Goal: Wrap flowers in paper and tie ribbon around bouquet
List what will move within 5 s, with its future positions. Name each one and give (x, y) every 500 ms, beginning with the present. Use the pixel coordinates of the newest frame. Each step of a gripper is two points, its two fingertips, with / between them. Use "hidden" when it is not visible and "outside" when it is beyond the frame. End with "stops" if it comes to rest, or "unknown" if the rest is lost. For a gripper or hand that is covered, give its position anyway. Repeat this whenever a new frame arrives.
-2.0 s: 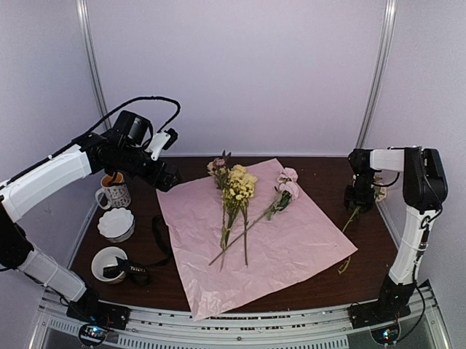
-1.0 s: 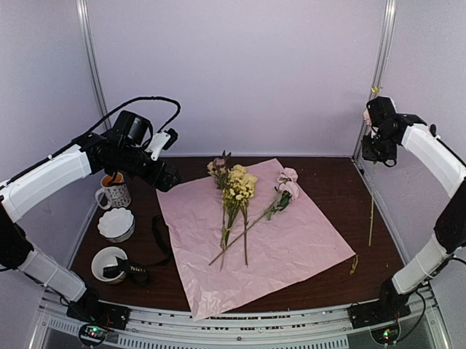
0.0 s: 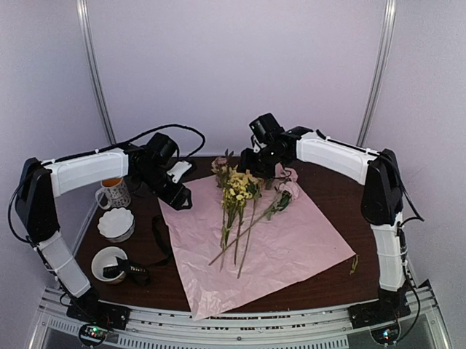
pink rose stem with leaves: (268, 207) (268, 207) (267, 207) (267, 207) (263, 207) (257, 206) stops
robot's left gripper: (177, 198)/(190, 207) (189, 208)/(199, 215) (198, 214)/(209, 221) (209, 221)/(219, 227) (209, 226)/(216, 231) (217, 226)/(223, 233) (223, 227)/(229, 235) (221, 220)/(227, 229) (187, 225)/(202, 234) (170, 235)/(187, 241) (165, 247)/(182, 252)
robot's right gripper: (240, 170)/(254, 174) (286, 196)/(297, 195) (275, 212)/(286, 210) (288, 202)/(302, 200) (280, 209)/(290, 208) (263, 196)/(273, 198) (258, 193)/(268, 194) (276, 193)/(289, 193) (336, 233)/(356, 232) (326, 253)/(341, 259) (296, 268)/(309, 280)

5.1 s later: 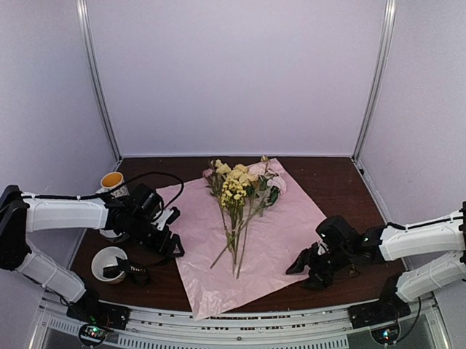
pink wrapping paper: (248, 234) (248, 233) (252, 230) (260, 232) (261, 233) (261, 233) (262, 233) (262, 232) (261, 232) stops
peach flower stem with bud: (250, 206) (251, 206) (257, 201) (264, 203) (264, 203) (264, 203) (264, 203) (264, 203) (261, 202) stops
pink rose stem with leaves: (258, 206) (258, 206) (264, 203) (269, 205) (269, 205) (269, 205) (269, 205) (269, 205) (268, 204) stops
yellow flower bunch: (235, 204) (235, 204) (240, 201) stops
robot's left gripper: (167, 249)/(183, 253) (177, 253)/(191, 259) (183, 245)/(197, 253) (180, 240)/(195, 250) (187, 195)/(202, 201) (176, 194)/(194, 198) (157, 209)/(174, 209) (183, 205)/(183, 205) (197, 200)/(197, 200) (189, 202)/(189, 202) (178, 199)/(187, 200)
robot's right gripper: (287, 272)/(300, 285) (279, 266)/(285, 273) (298, 258)/(298, 258) (317, 257)/(322, 258) (318, 198)/(331, 202) (302, 190)/(322, 190) (313, 201)/(331, 199) (321, 199)/(337, 197) (303, 187)/(317, 184) (270, 209)/(281, 206) (262, 200)/(273, 197)

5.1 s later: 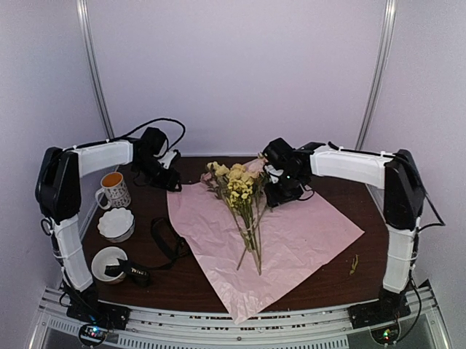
robot's left gripper: (167, 187)/(181, 190) (209, 223)/(210, 249) (223, 271)/(210, 291) (227, 274)/(227, 275) (228, 266)/(228, 266) (226, 269)/(226, 269) (226, 267)/(224, 272) (225, 247)/(223, 256) (229, 269)/(227, 277) (226, 261)/(225, 272) (225, 250)/(225, 265)
robot's right gripper: (268, 204)/(282, 200) (267, 266)/(280, 258) (261, 279)/(274, 271) (261, 284)/(273, 277) (270, 278)/(279, 267) (271, 301)/(272, 278) (270, 284)/(270, 284) (275, 295)/(275, 295) (279, 297)/(279, 297) (279, 288)/(279, 288) (277, 271)/(277, 271)

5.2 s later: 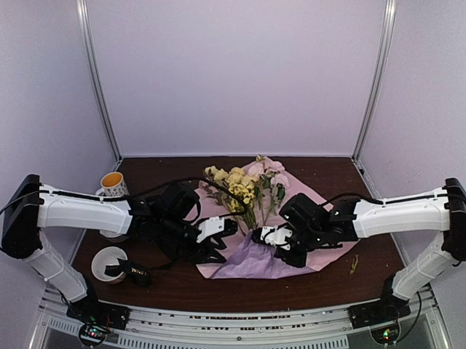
robot's left gripper: (225, 249)/(225, 261) (233, 252)/(234, 264) (226, 264)/(228, 274) (225, 264)/(227, 274) (222, 263)/(224, 273) (257, 254)/(257, 259) (238, 274)/(238, 278) (215, 274)/(215, 277) (238, 260)/(238, 265) (233, 270)/(233, 274) (219, 266)/(219, 271)
robot's right gripper: (276, 256)/(276, 256) (276, 255)/(276, 255) (277, 256)/(279, 254) (281, 243)/(285, 241) (288, 269)/(290, 268) (285, 267)/(287, 266) (283, 266)/(285, 265) (286, 268)/(288, 267) (286, 269)/(288, 268) stops

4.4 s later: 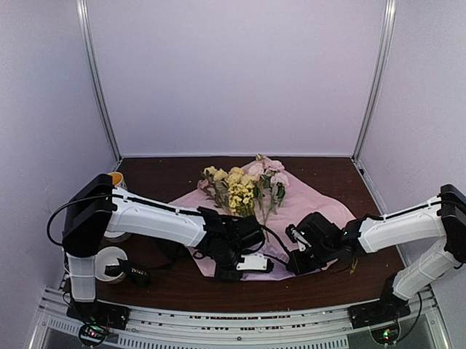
pink wrapping paper: (262, 225) (262, 225) (262, 225) (263, 225) (263, 225) (263, 225) (263, 225) (263, 225) (263, 225) (265, 225) (273, 224)
robot's left gripper: (237, 270)/(236, 274) (217, 268)/(216, 273) (235, 272)/(234, 277) (233, 272)/(232, 277) (232, 272)/(231, 277) (229, 272)/(229, 277) (223, 255)/(225, 265) (176, 233)/(186, 235) (177, 241)/(187, 238) (185, 232)/(185, 232) (194, 209)/(194, 209)
robot's right gripper: (288, 268)/(290, 268) (289, 268)/(291, 268) (290, 270)/(292, 269) (311, 276)/(313, 275) (310, 272)/(312, 272) (259, 273)/(260, 272) (259, 276)/(259, 276) (252, 273)/(253, 272) stops

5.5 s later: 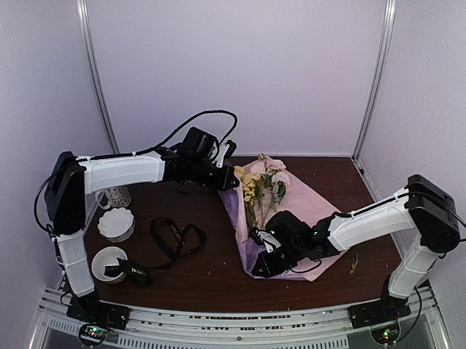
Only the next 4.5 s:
pink wrapping paper: (280, 223) (280, 225) (275, 223) (270, 224) (268, 224) (268, 224) (267, 224) (261, 223) (264, 223) (272, 224)
yellow flower bunch: (249, 203) (253, 203) (243, 204) (243, 204) (243, 204) (243, 204) (243, 204) (237, 204) stops
robot's left gripper: (238, 184)/(238, 184) (247, 187)/(247, 187) (207, 213)/(207, 213) (184, 227)/(193, 225) (183, 232)/(195, 229) (194, 228)/(200, 227) (193, 231)/(193, 231) (186, 234)/(186, 234) (187, 234)/(187, 234) (212, 209)/(212, 209)
robot's right gripper: (253, 273)/(254, 273) (259, 257)/(265, 255) (247, 265)/(253, 263) (247, 266)/(252, 264) (237, 261)/(242, 259) (236, 262)/(241, 261) (237, 261)/(241, 260) (235, 262)/(238, 260) (225, 261)/(229, 259) (223, 261)/(226, 259)

